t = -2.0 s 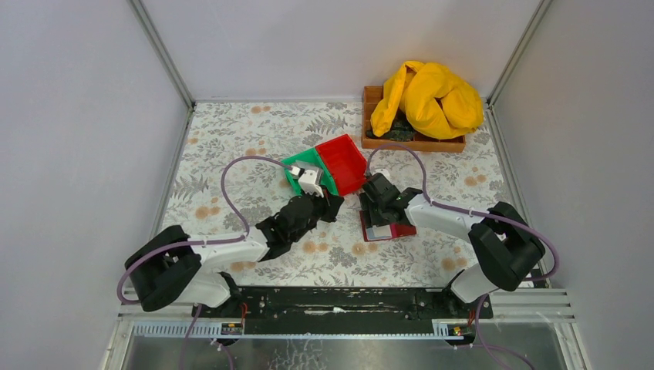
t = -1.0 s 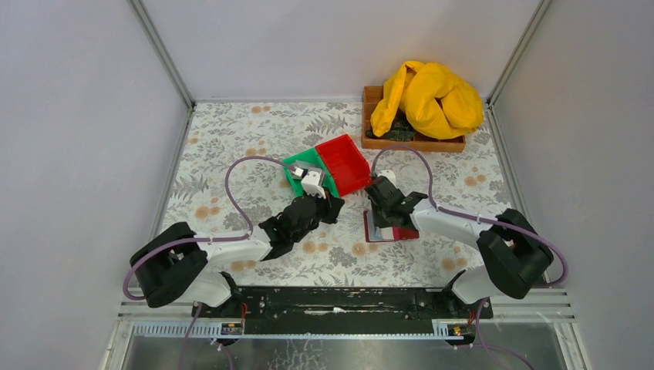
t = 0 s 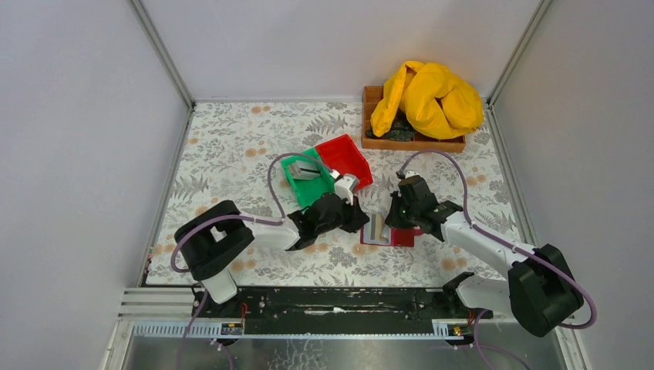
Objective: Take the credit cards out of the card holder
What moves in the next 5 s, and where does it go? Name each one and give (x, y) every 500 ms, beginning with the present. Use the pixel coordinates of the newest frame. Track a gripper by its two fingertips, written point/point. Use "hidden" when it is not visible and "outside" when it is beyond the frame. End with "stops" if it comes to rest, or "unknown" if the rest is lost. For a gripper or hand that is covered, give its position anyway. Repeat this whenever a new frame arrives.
robot's left gripper: (367, 218)/(369, 218) (382, 227)/(383, 227) (384, 233)/(386, 234) (390, 240)/(392, 241) (400, 231)/(402, 233) (384, 221)/(386, 222) (357, 203)/(361, 204) (375, 226)/(375, 226) (370, 236)/(370, 236) stops
robot's right gripper: (387, 219)/(387, 219) (387, 219)/(387, 219) (388, 220)/(391, 220) (389, 218)/(404, 217) (399, 215)/(414, 216) (394, 216)/(394, 216) (386, 217)/(388, 218) (389, 227)/(389, 227) stops

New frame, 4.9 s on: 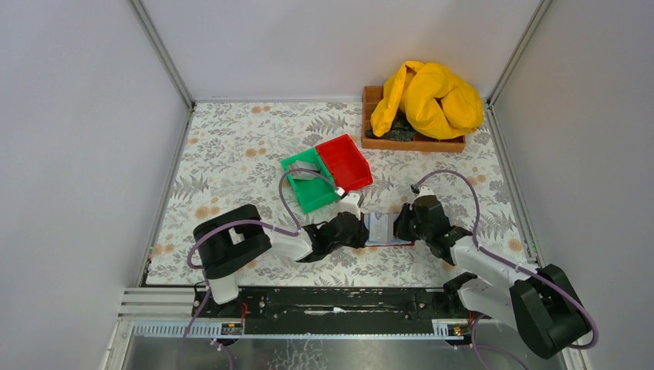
gold credit card: (378, 228) (379, 227) (378, 228) (378, 228) (378, 228) (378, 228) (378, 228) (379, 228) (381, 228) (387, 227) (399, 229)
robot's left gripper: (369, 235)/(369, 235) (369, 234)/(369, 234) (363, 238)/(363, 238) (360, 239)/(360, 239) (361, 236)/(361, 236) (366, 231)/(366, 231) (365, 233)/(365, 233) (369, 234)/(369, 234) (374, 231)/(374, 231) (383, 228)/(383, 228) (392, 226)/(392, 226)
robot's right gripper: (389, 226)/(389, 226) (390, 225)/(390, 225) (392, 230)/(392, 230) (390, 228)/(390, 228) (390, 228)/(390, 228) (390, 228)/(390, 228) (390, 228)/(390, 228) (390, 228)/(390, 228) (390, 228)/(390, 228) (398, 218)/(401, 218) (406, 217)/(412, 218)

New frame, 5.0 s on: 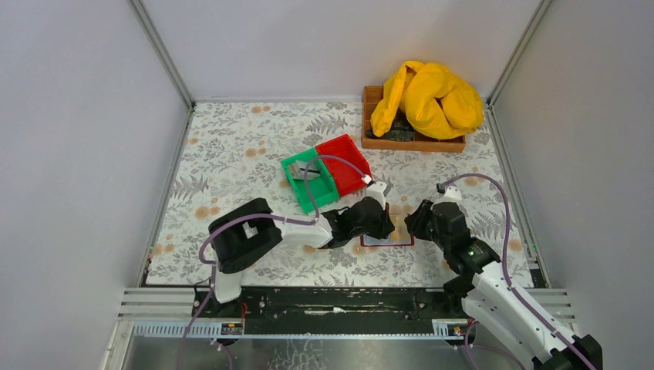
robot's left gripper: (392, 226)/(392, 226) (358, 218)/(358, 218) (363, 221)/(363, 221) (365, 225)/(365, 225) (365, 226)/(365, 226) (366, 225)/(366, 225) (366, 225)/(366, 225) (366, 225)/(366, 225) (366, 224)/(366, 224) (347, 221)/(347, 221) (362, 222)/(362, 222)
robot's right gripper: (406, 217)/(412, 218) (399, 222)/(399, 222) (388, 223)/(389, 223) (383, 221)/(390, 221) (383, 224)/(389, 224) (382, 227)/(387, 227) (381, 225)/(386, 224) (378, 226)/(383, 225) stops

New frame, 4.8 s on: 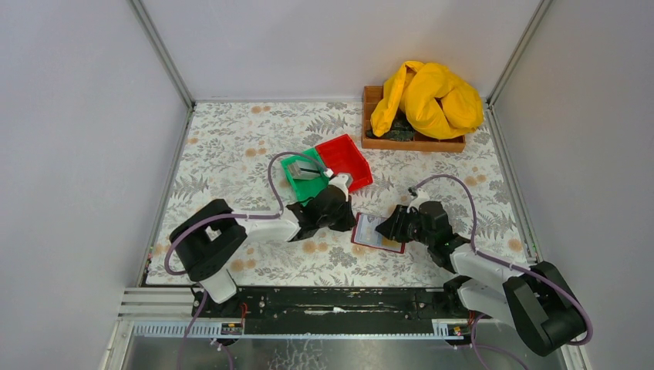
gold credit card: (391, 234) (391, 234) (391, 234) (392, 234) (392, 234) (393, 230) (394, 224) (390, 215) (389, 222) (389, 229) (388, 232)
robot's left gripper: (355, 222)/(355, 222) (359, 229)/(359, 229) (360, 229)/(360, 229) (361, 229)/(361, 229) (363, 229)/(363, 229) (364, 229)/(364, 229) (367, 229)/(367, 229) (368, 230)/(368, 230) (369, 231)/(369, 231) (357, 232)/(362, 233) (336, 228)/(342, 229)
robot's right gripper: (376, 227)/(382, 227) (374, 227)/(385, 228) (373, 227)/(383, 228) (374, 228)/(381, 229) (375, 227)/(382, 227) (375, 224)/(381, 225) (376, 223)/(383, 223) (376, 217)/(378, 217) (374, 218)/(378, 218) (379, 226)/(388, 227) (390, 224)/(399, 225)

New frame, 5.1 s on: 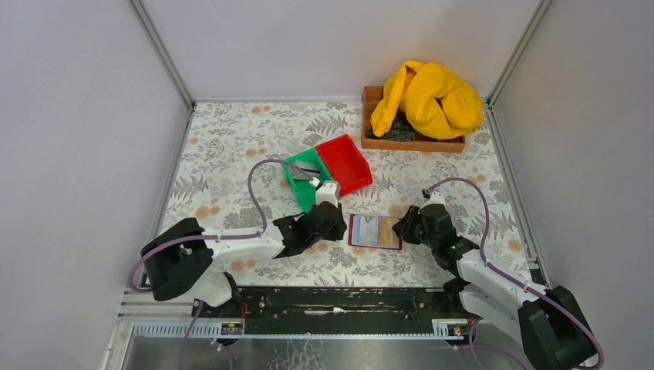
robot's left gripper: (341, 226)/(346, 227) (353, 225)/(357, 226) (348, 227)/(352, 228) (349, 229)/(355, 231) (367, 234)/(377, 236) (374, 233)/(383, 235) (374, 230)/(383, 232) (375, 230)/(384, 231) (376, 232)/(384, 233) (380, 231)/(387, 229) (385, 230)/(391, 228)
robot's right gripper: (393, 225)/(398, 226) (387, 226)/(388, 226) (376, 229)/(376, 229) (374, 226)/(375, 226) (392, 225)/(393, 225) stops

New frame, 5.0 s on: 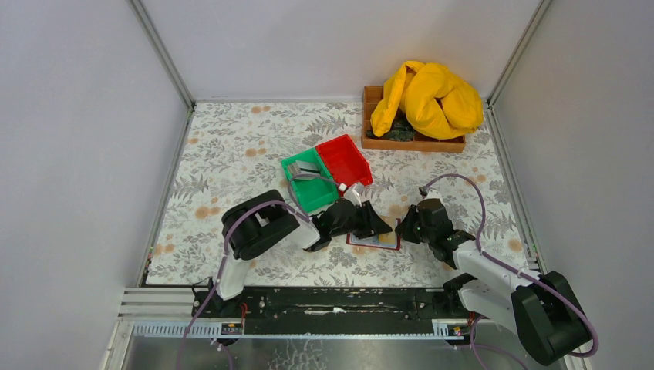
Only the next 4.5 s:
gold credit card: (387, 231) (386, 231) (384, 230) (384, 230) (384, 230) (376, 228) (369, 225) (364, 213) (361, 203) (364, 209)
robot's left gripper: (385, 230)/(391, 228) (380, 228)/(386, 226) (377, 228)/(380, 226) (375, 227)/(377, 226) (376, 226)/(376, 226) (368, 225)/(368, 225) (361, 223)/(361, 223) (355, 208)/(355, 208) stops
robot's right gripper: (396, 227)/(397, 227) (396, 226)/(396, 227) (396, 226)/(396, 226) (395, 226)/(396, 226) (395, 226)/(396, 226) (396, 226)/(396, 226) (395, 226)/(396, 226) (390, 225)/(393, 225) (375, 220)/(384, 213) (373, 222)/(378, 215)

